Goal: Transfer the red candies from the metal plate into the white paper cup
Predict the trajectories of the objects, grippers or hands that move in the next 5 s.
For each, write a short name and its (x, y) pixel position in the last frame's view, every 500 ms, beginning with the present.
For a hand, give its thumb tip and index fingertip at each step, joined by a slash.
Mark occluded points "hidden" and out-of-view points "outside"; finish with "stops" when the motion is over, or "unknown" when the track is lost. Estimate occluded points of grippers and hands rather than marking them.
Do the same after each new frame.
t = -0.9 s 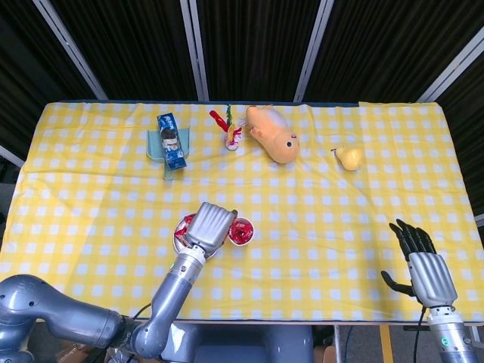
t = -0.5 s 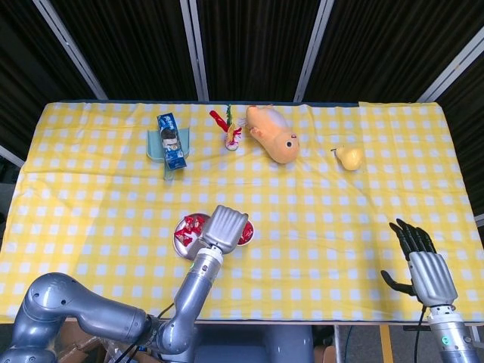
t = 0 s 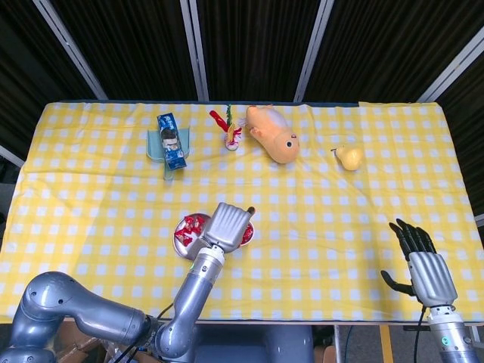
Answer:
red wrapped candy: (184, 237) hidden (185, 239) (188, 242) (192, 244) (197, 244) (203, 240) (205, 236) hidden (247, 234) (245, 233)
left robot hand: (252, 209)/(244, 221) (211, 206)/(204, 217) (190, 219)/(185, 222) (187, 228)/(183, 229) (192, 230)/(188, 229) (197, 231)/(193, 230) (205, 230)/(200, 232) (212, 222)/(208, 226) (236, 210)/(230, 218) (246, 210)/(240, 220) (246, 201)/(235, 216)

